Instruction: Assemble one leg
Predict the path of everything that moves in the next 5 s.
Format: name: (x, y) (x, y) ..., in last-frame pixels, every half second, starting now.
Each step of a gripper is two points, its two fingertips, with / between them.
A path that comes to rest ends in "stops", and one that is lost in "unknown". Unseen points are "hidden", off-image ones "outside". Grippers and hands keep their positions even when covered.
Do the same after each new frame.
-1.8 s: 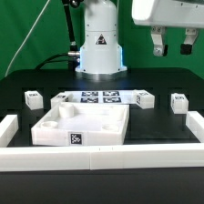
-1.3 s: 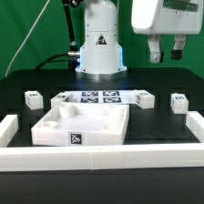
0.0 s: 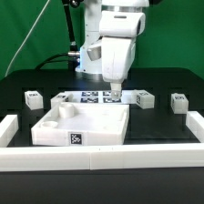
white square tabletop: (83, 124) (83, 124) (83, 124) (82, 125) (81, 125) (89, 126) (104, 128) (127, 130) (154, 132) (160, 132) (160, 132)
gripper: (117, 97)/(121, 88) (100, 109)/(106, 97) (96, 116)/(102, 104) (98, 112)/(100, 108) (99, 110)/(99, 109) (100, 111)/(100, 109) (103, 111)/(103, 110) (127, 114)/(126, 113) (152, 116)/(152, 115) (155, 116)/(154, 114) (157, 121)/(152, 109)

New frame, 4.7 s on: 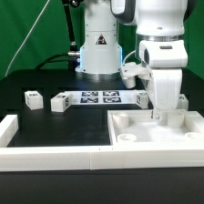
gripper: (156, 119)/(153, 111) (158, 121)/(152, 108) (160, 96)/(157, 87) (155, 98)/(161, 89) (153, 97)/(177, 91) (163, 96)/(193, 93) (164, 96)/(193, 93) (165, 94)/(193, 93) (165, 101)/(193, 99) (165, 106)/(192, 105) (172, 107)/(186, 106)

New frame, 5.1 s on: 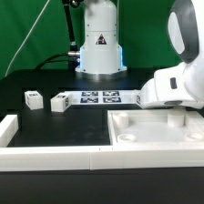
white table leg with tags: (178, 103) (178, 103) (178, 68) (181, 69) (183, 72) (180, 74) (177, 81) (187, 91) (191, 95) (195, 104) (195, 107)
gripper: (172, 107)/(185, 106) (172, 104)/(185, 103) (171, 68)/(186, 67) (175, 76)/(189, 74) (179, 72)/(194, 70) (174, 65)/(188, 63) (167, 66)/(181, 65) (179, 75)/(194, 74) (179, 80)/(194, 79) (192, 88)/outside (186, 92)/(200, 91)

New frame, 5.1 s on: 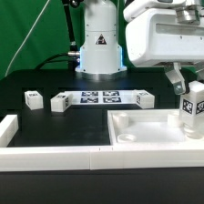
white square tabletop: (160, 132) (160, 132) (160, 132) (159, 132) (159, 132) (159, 132) (159, 132) (159, 132) (158, 132) (154, 132) (156, 131)
white table leg with tags: (194, 108) (198, 116) (197, 117) (196, 117) (195, 118) (195, 118) (195, 118) (195, 118) (194, 118) (189, 117) (193, 117)
gripper: (187, 93)/(200, 92) (191, 100)/outside (185, 111)/(198, 111) (178, 113)/(202, 112) (178, 109)/(202, 107) (180, 105)/outside (183, 108)/outside (184, 110)/outside (179, 109)/outside (188, 107)/(201, 103) (190, 107)/outside

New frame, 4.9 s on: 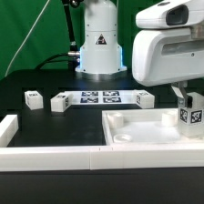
white square tabletop: (155, 132) (160, 131) (160, 132) (160, 132) (160, 132) (160, 132) (160, 132) (157, 132) (160, 132) stops
white table leg with tags: (192, 117) (198, 117) (196, 118) (196, 118) (196, 118) (196, 118) (196, 119) (194, 119) (197, 119) stops
gripper: (189, 107)/outside (190, 106)/outside (187, 105)/outside (182, 103)/outside (180, 106)/outside (182, 109)/outside (186, 111)/outside (192, 109)/outside (189, 108)/outside (187, 107)/(202, 110) (183, 105)/outside

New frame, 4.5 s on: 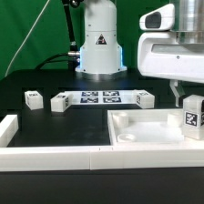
gripper: (187, 107)/(202, 110) (183, 105)/outside (182, 107)/outside (184, 111)/outside (187, 112)/outside (193, 110)/outside (189, 109)/outside (189, 107)/outside (189, 108)/(202, 112) (179, 106)/outside (182, 108)/outside

